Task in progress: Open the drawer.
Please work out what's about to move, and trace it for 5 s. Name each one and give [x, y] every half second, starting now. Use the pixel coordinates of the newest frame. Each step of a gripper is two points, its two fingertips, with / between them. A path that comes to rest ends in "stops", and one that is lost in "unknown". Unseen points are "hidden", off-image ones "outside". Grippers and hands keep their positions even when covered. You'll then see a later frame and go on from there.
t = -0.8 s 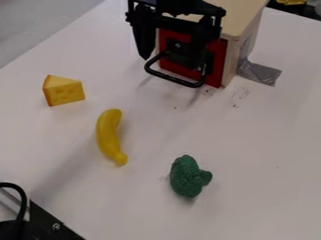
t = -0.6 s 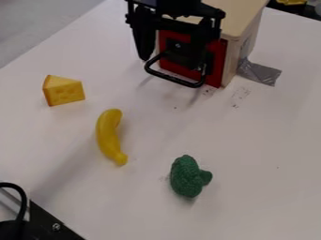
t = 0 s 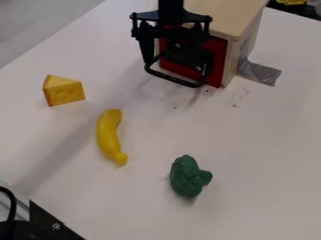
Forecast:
red-fronted wooden drawer: [206, 43] [206, 43] [206, 43] [206, 43] [206, 43] [204, 44] [201, 46] [194, 52] [186, 59] [183, 64] [182, 65]
black robot gripper: [149, 66]/[192, 69] [146, 70]/[184, 66] [143, 73]/[179, 65] [143, 72]/[179, 65] [154, 96]/[189, 91] [158, 95]/[186, 90] [156, 99]/[180, 94] [148, 109]/[171, 104] [137, 122]/[161, 117] [131, 126]/[158, 120] [128, 103]/[163, 96]

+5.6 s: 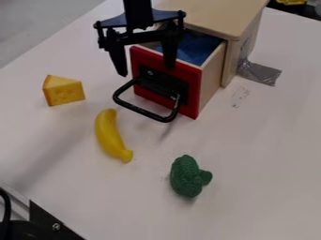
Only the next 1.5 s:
black robot gripper: [124, 76]/[170, 69] [107, 89]/[152, 90] [89, 101]/[134, 112] [76, 111]/[120, 129]

